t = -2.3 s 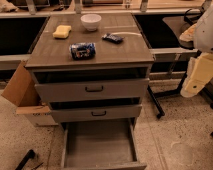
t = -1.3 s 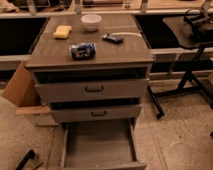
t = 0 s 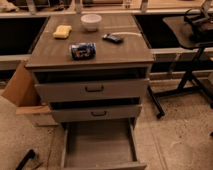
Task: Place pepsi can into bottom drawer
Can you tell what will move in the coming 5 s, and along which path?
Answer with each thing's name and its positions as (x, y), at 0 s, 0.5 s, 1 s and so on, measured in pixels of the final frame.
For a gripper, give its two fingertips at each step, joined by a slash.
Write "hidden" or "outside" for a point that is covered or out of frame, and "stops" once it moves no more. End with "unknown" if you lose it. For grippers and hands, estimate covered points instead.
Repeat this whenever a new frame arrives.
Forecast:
robot gripper with yellow fingers: outside (190, 62)/(208, 0) (174, 69)/(186, 0) (166, 70)/(173, 0) (155, 71)/(158, 7) (144, 72)/(142, 16) (134, 67)/(131, 19) (115, 62)/(113, 22) (106, 60)/(105, 23) (101, 59)/(102, 24) (94, 59)/(96, 25)

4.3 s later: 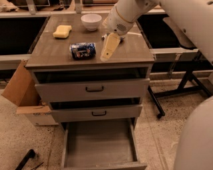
blue pepsi can: (83, 51) (83, 51) (83, 51) (83, 51) (81, 52) (78, 54) (77, 56) (78, 60) (76, 70) (75, 76) (78, 85)
robot gripper with yellow fingers: (103, 59)/(103, 24) (96, 59)/(98, 25) (89, 59)/(92, 26) (84, 62)/(87, 31) (81, 62)/(84, 37) (79, 61)/(81, 44) (78, 63)/(80, 48) (79, 69)/(80, 53) (77, 78)/(78, 61) (76, 84)/(77, 67) (79, 93)/(80, 77)

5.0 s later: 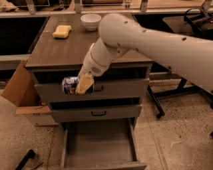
blue pepsi can: (78, 85) (85, 108) (88, 122) (88, 128) (90, 131) (90, 135) (91, 136) (93, 137) (95, 137) (98, 138) (100, 139)
robot gripper with yellow fingers: (79, 93)/(80, 77) (85, 116)/(87, 101) (88, 129)/(89, 114) (88, 135)/(90, 121) (90, 138)/(92, 125) (90, 141)/(93, 128) (91, 142)/(94, 130) (92, 143)/(96, 130) (95, 143)/(98, 131) (97, 144)/(101, 132) (99, 144)/(102, 132)

